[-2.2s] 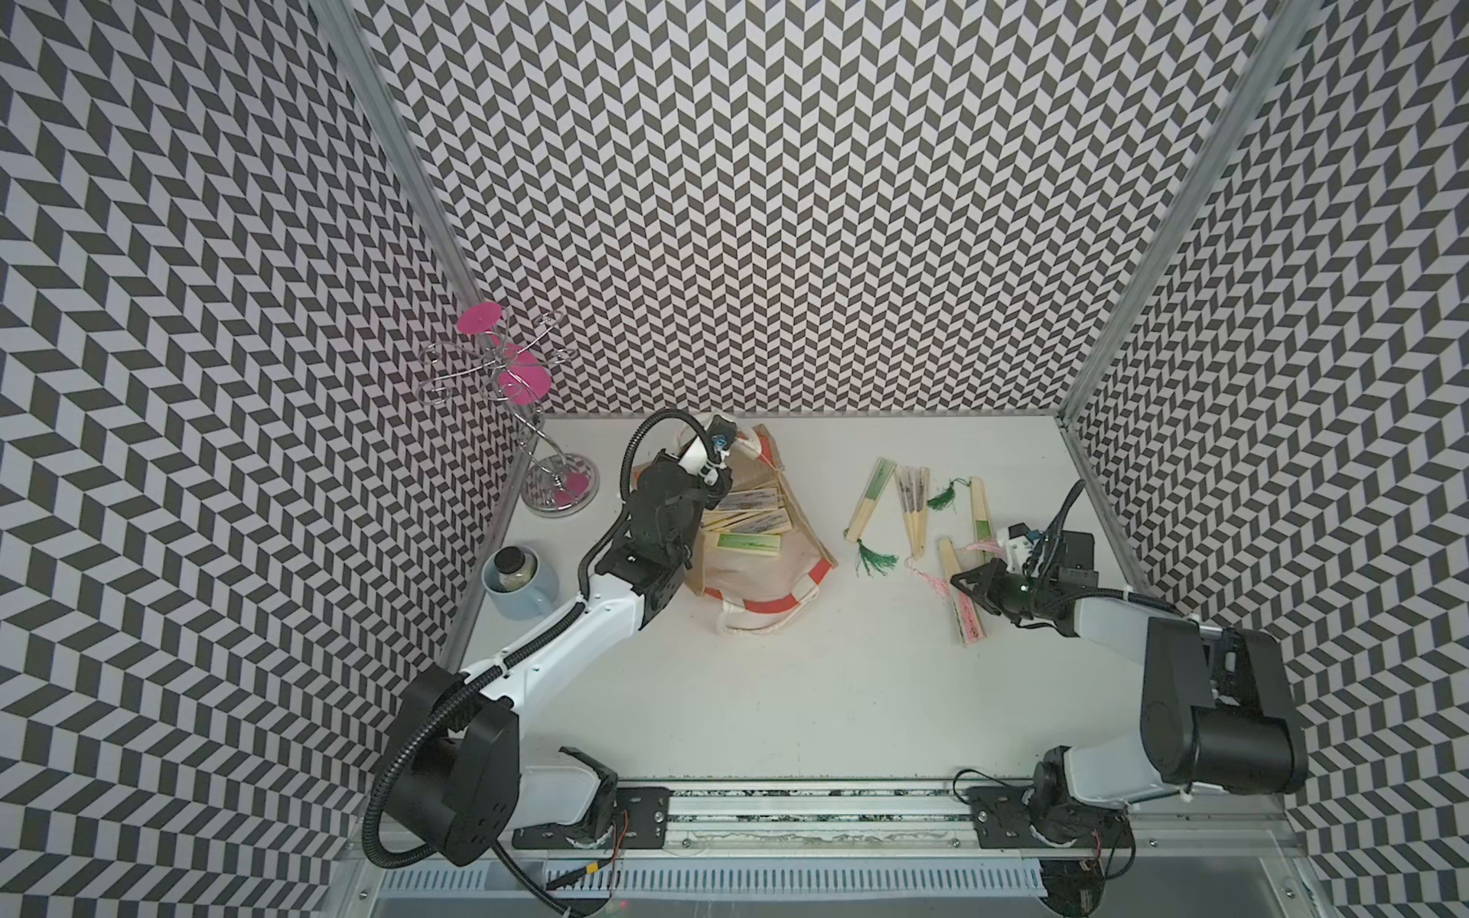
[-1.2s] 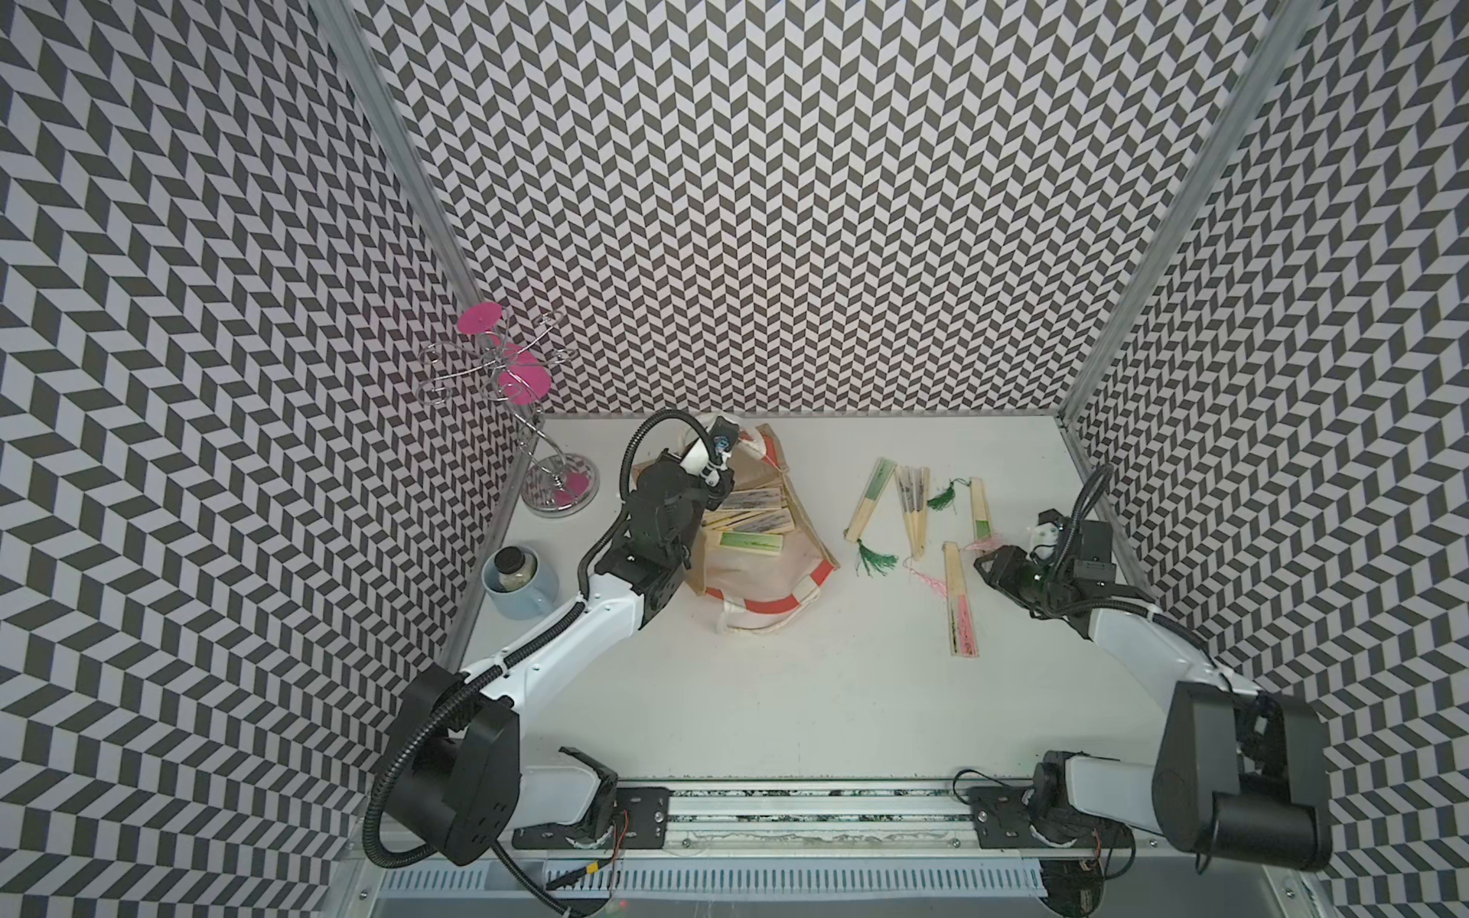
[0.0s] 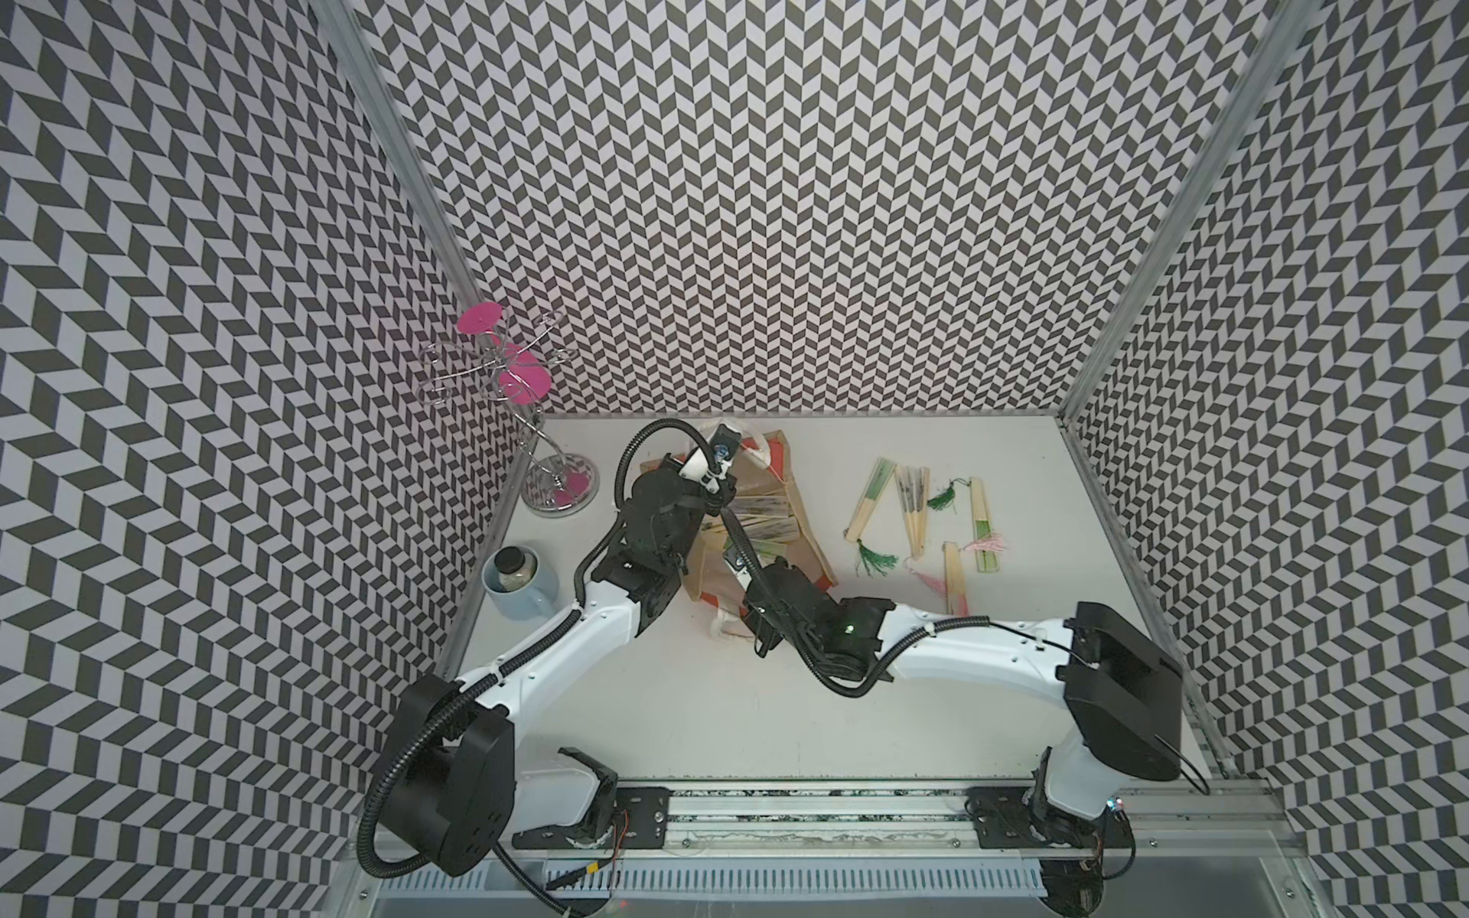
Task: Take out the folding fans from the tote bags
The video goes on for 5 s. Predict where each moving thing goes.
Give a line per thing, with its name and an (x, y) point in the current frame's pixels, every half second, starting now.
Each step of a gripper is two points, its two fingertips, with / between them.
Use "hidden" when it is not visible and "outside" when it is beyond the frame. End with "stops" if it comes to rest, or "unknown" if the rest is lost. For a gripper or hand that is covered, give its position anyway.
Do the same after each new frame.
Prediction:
right gripper: (748, 581)/(725, 601) (748, 560)/(725, 574) (751, 550)/(729, 563) (754, 541)/(732, 553) (763, 534)/(741, 544) (775, 533)/(752, 543) stops

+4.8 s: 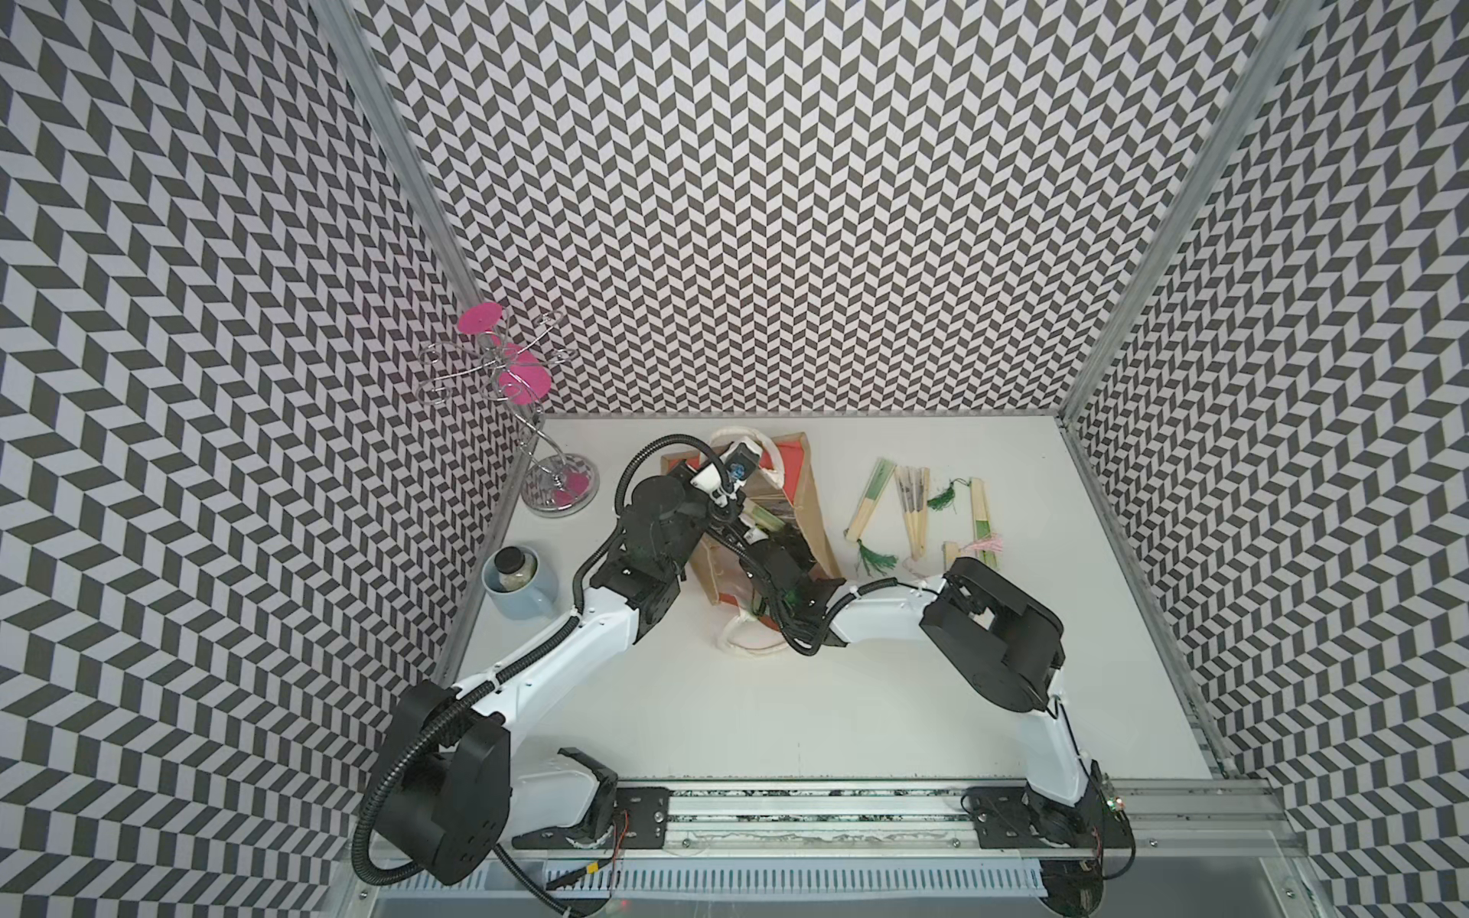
gray folding fan with pink tassel: hidden hidden (746, 553) (748, 553) (751, 546) (728, 569) hidden hidden hidden (739, 594) (738, 592)
green folding fan: (757, 516) hidden hidden hidden hidden (737, 532) (740, 534) hidden hidden (744, 542) (742, 542)
right gripper: (778, 523)/(757, 535) (768, 536)/(752, 548) (762, 554)/(751, 563) (767, 571)/(757, 578) (776, 574)/(767, 583) (769, 571)/(755, 581) (751, 573)/(737, 584) (740, 582)/(727, 593) (746, 596)/(736, 606) (757, 606)/(748, 615) (752, 610)/(743, 619)

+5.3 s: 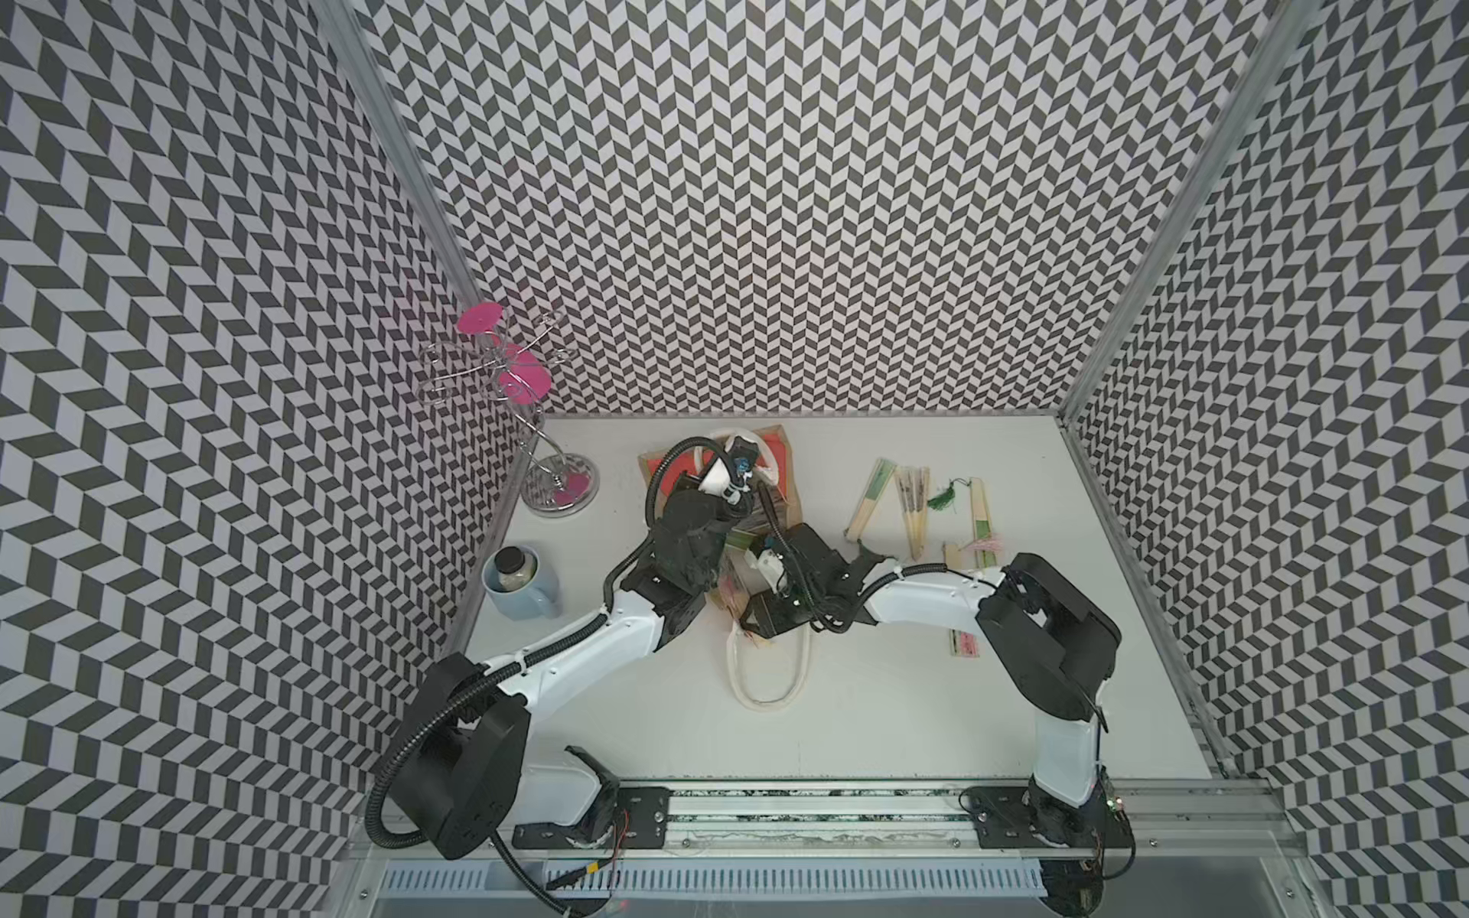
gray folding fan with pink tassel: (737, 590) (739, 590) hidden hidden (755, 576) (801, 594) (874, 611) (904, 620) (908, 629) stops
left gripper: (746, 461)/(753, 468) (739, 470)/(747, 475) (735, 470)/(744, 475) (730, 474)/(739, 478) (729, 475)/(738, 480) (722, 472)/(731, 477) (713, 473)/(723, 478) (714, 481)/(723, 486) (718, 492)/(727, 496) stops
right gripper: (748, 613)/(739, 622) (748, 602)/(739, 609) (750, 597)/(741, 604) (755, 597)/(746, 604) (767, 597)/(758, 604) (823, 619)/(814, 626) (891, 635)/(880, 640) (895, 632)/(883, 638) (865, 625)/(850, 634) (830, 624)/(813, 636) (781, 634)/(765, 646)

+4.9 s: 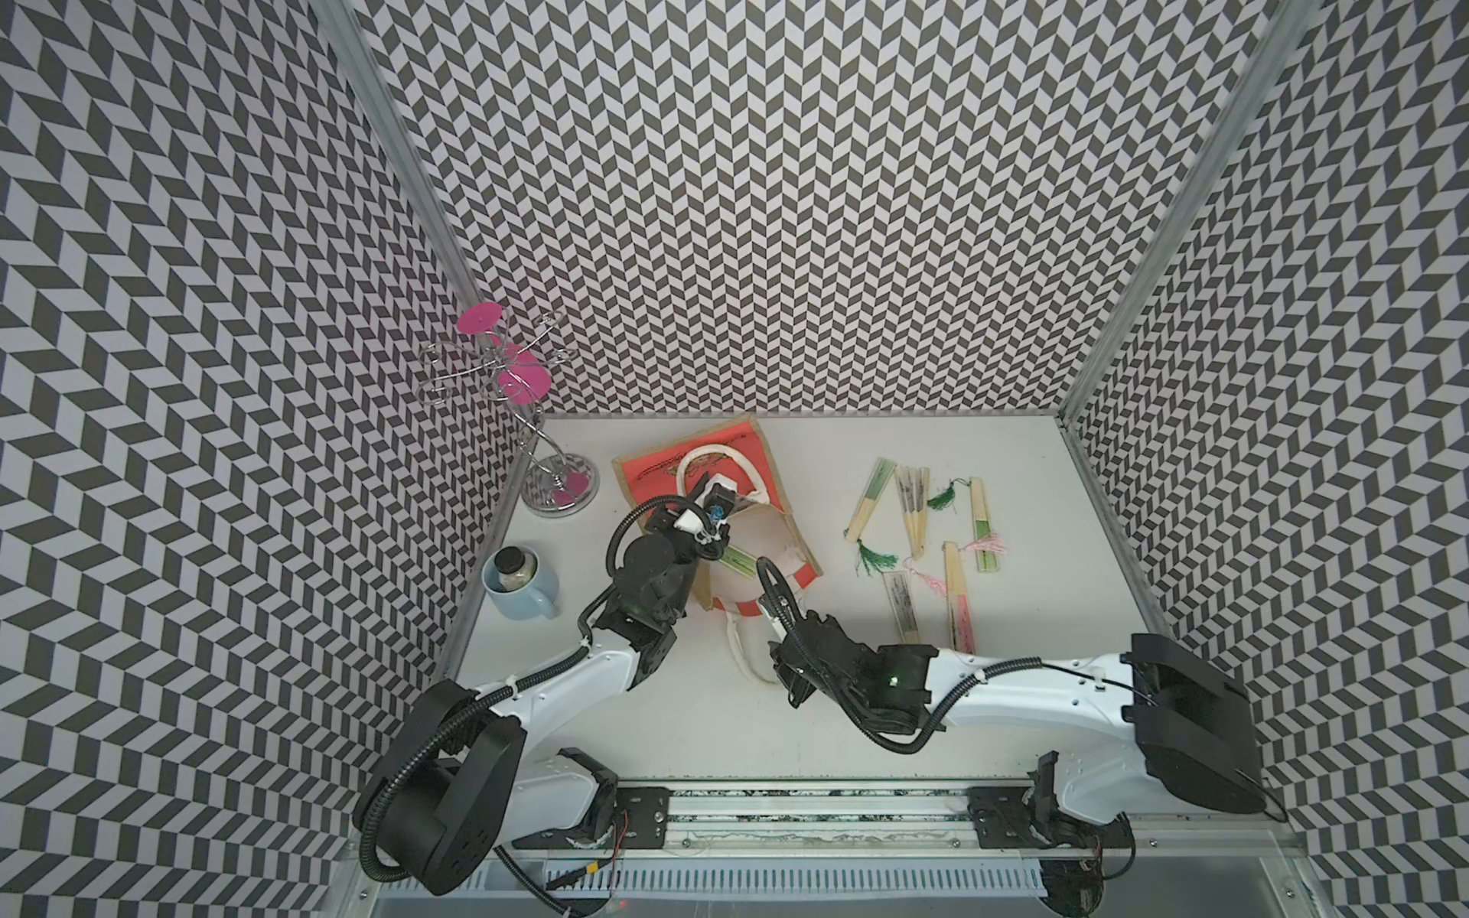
green folding fan: (725, 553) hidden hidden hidden hidden hidden hidden (755, 555) (818, 570) (815, 539) (888, 481)
right gripper: (787, 643)/(771, 654) (757, 601)/(739, 613) (754, 583)/(736, 596) (751, 565)/(732, 578) (751, 552)/(732, 564) (748, 549)/(732, 559) (741, 560)/(732, 567) (783, 601)/(774, 608) (847, 612)/(838, 619) (841, 585)/(830, 592) (900, 529)/(884, 534)

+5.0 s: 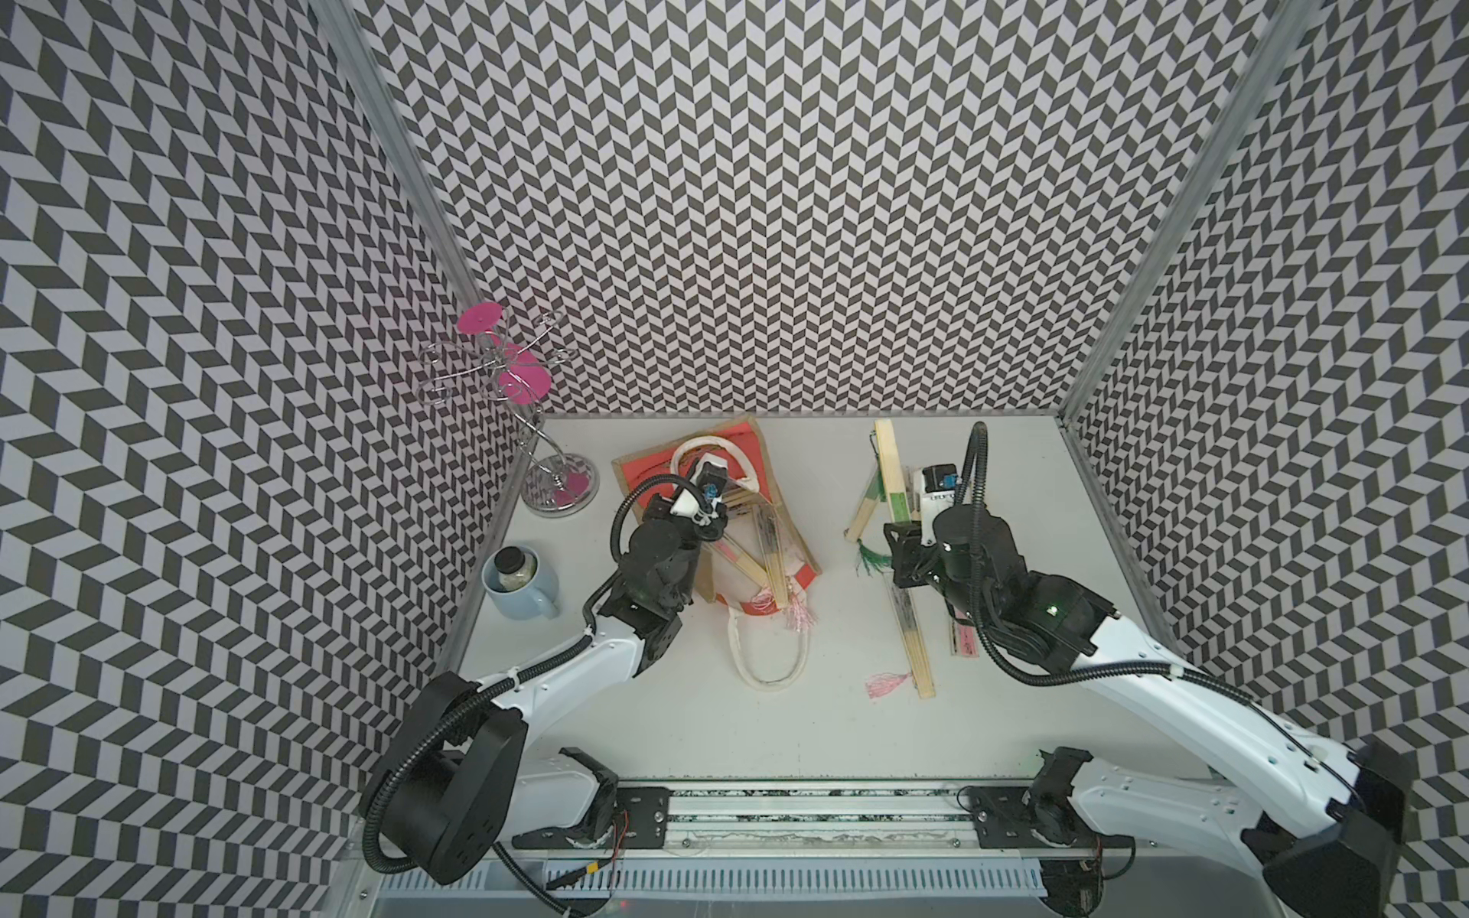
green folding fan: (893, 477) (854, 530) (836, 562) (840, 569) (840, 569) (840, 569) (840, 569) (840, 569) (840, 569) hidden hidden
right gripper: (904, 526)/(888, 530) (862, 549)/(848, 556) (844, 565)/(829, 572) (851, 571)/(833, 578) (840, 562)/(819, 574) (808, 574)/(788, 584) (784, 583)/(765, 591) (782, 582)/(765, 589) (779, 581)/(766, 586) (785, 577)/(774, 582) (804, 580)/(793, 585)

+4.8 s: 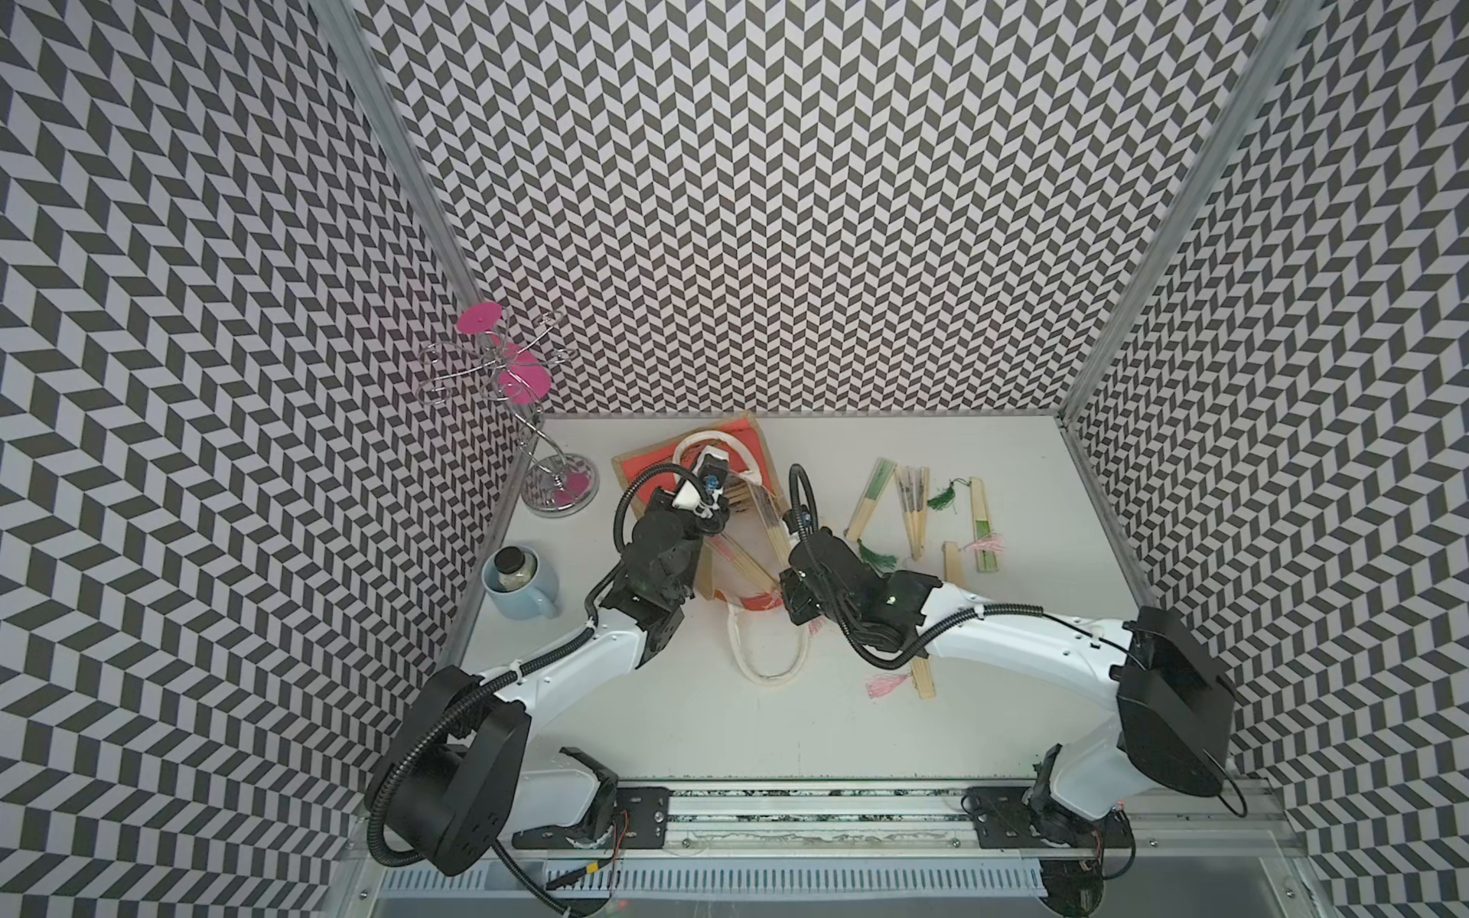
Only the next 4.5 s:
patterned bamboo folding fan: (771, 539) (798, 545) (849, 617) (852, 617) (822, 598) (807, 599) stops
pale pink bamboo folding fan: (741, 560) (741, 560) (736, 567) (731, 571) stops
right gripper: (792, 574)/(780, 578) (828, 592)/(818, 598) (865, 587)/(854, 590) (864, 561)/(853, 565) (819, 546)/(809, 549) (797, 544)/(784, 546) (824, 536)/(811, 545) (802, 588)/(785, 601) (760, 627)/(744, 641) (742, 616)/(724, 628)

